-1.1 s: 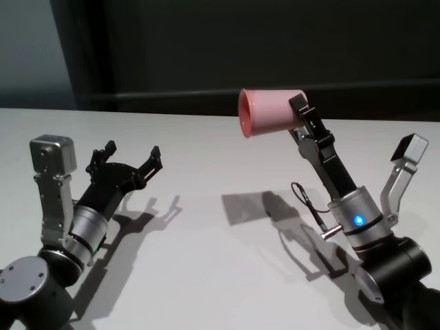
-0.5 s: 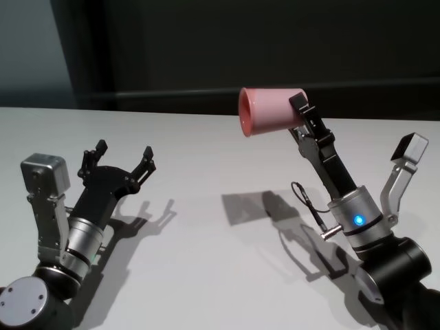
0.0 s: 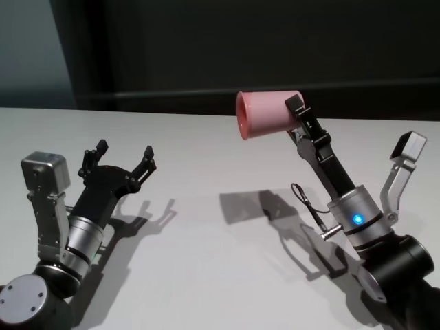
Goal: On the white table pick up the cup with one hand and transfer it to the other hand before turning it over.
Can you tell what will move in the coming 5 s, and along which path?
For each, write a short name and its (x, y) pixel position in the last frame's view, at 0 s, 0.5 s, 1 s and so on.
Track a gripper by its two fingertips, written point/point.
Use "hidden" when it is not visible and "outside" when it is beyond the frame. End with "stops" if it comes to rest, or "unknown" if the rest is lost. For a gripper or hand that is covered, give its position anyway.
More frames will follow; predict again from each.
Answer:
pink cup: (267, 113) (255, 120) (248, 137) (240, 154) (235, 170) (233, 182) (234, 188) (234, 192) stops
robot's right gripper: (285, 98)/(281, 109) (265, 102)/(276, 108) (245, 116)/(268, 112) (226, 141)/(253, 128) (219, 160)/(246, 145) (219, 172)/(245, 158) (217, 179)/(245, 164) (216, 168)/(250, 152) (242, 133)/(279, 120) (279, 118)/(320, 107) (304, 122)/(347, 113)

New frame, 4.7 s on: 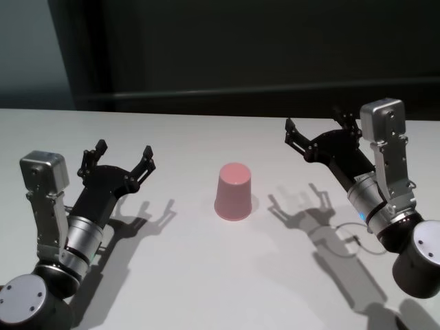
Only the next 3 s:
robot's right gripper: (291, 119)/(333, 108) (309, 124)/(353, 116) (308, 134)/(352, 126) (304, 147)/(347, 140) (303, 156)/(345, 150) stops

